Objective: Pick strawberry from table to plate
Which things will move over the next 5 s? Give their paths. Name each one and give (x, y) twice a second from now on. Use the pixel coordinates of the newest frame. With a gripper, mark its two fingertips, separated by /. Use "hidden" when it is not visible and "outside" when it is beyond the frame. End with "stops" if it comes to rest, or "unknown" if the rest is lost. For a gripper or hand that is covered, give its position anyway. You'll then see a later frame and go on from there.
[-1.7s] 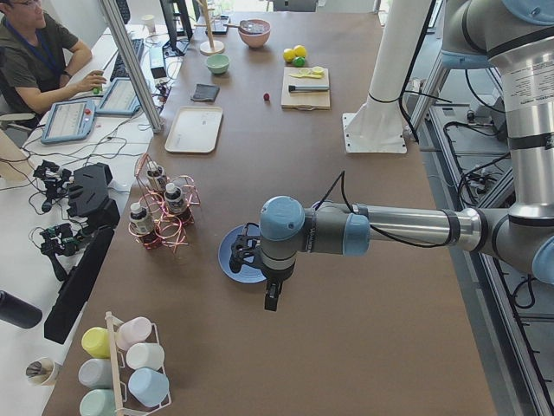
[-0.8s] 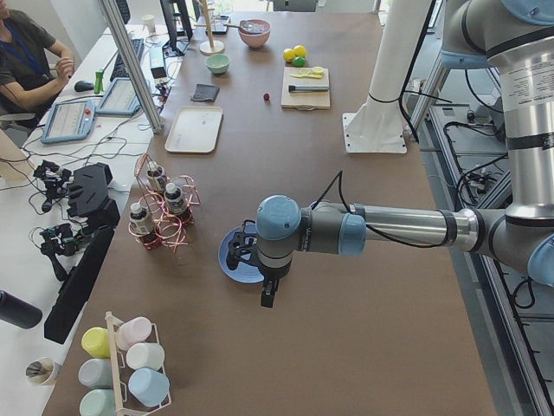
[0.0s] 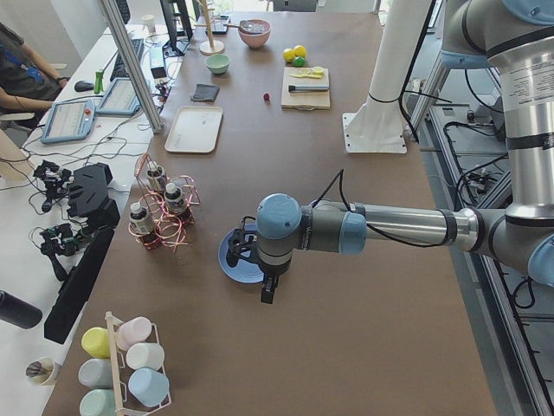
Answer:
blue plate: (251, 254) (251, 254) (251, 254) (251, 254) (251, 254) (251, 254) (251, 254) (251, 254) (250, 250) (250, 245) (249, 220)
robot's left gripper: (268, 297)/(275, 266) (265, 293)/(273, 262) (262, 289)/(270, 259) (260, 286)/(268, 256) (251, 286)/(257, 258) (236, 292)/(242, 266) (236, 290)/(243, 266) (238, 291)/(244, 269) (239, 292)/(244, 272) (242, 284)/(243, 279) (245, 257)/(245, 256)

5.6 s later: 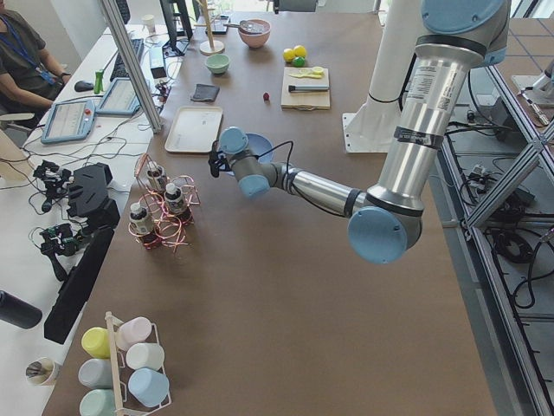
blue plate: (247, 155) (264, 137) (276, 124) stops
robot's left gripper: (247, 178)/(247, 177) (269, 147)/(269, 146) (281, 142)/(281, 142) (281, 145)/(281, 144) (280, 147)/(280, 145) (273, 149)/(271, 135) (260, 158)/(259, 143) stops
robot's right gripper: (276, 16)/(275, 10) (269, 24)/(269, 19) (266, 34)/(266, 28) (264, 42)/(264, 35) (264, 46)/(264, 39) (263, 57)/(263, 50) (265, 85)/(266, 77) (266, 97)/(267, 89) (265, 100)/(266, 94) (265, 99)/(265, 96) (262, 103)/(263, 101)

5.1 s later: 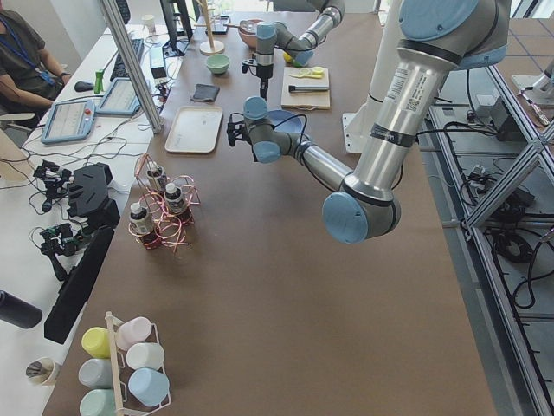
robot's left gripper: (256, 161)/(255, 145) (246, 170)/(246, 154) (245, 175)/(245, 159) (246, 177)/(246, 161) (245, 176)/(245, 160) (229, 185)/(231, 169) (219, 214)/(224, 195) (228, 246)/(236, 223) (231, 262)/(239, 235) (225, 286)/(234, 256) (224, 290)/(233, 260)
robot's right gripper: (263, 105)/(263, 103) (274, 121)/(274, 118) (277, 128)/(277, 125) (276, 128)/(276, 124) (267, 117)/(270, 109) (258, 68)/(262, 62) (257, 33)/(257, 26) (265, 9)/(263, 3) (267, 5)/outside stops

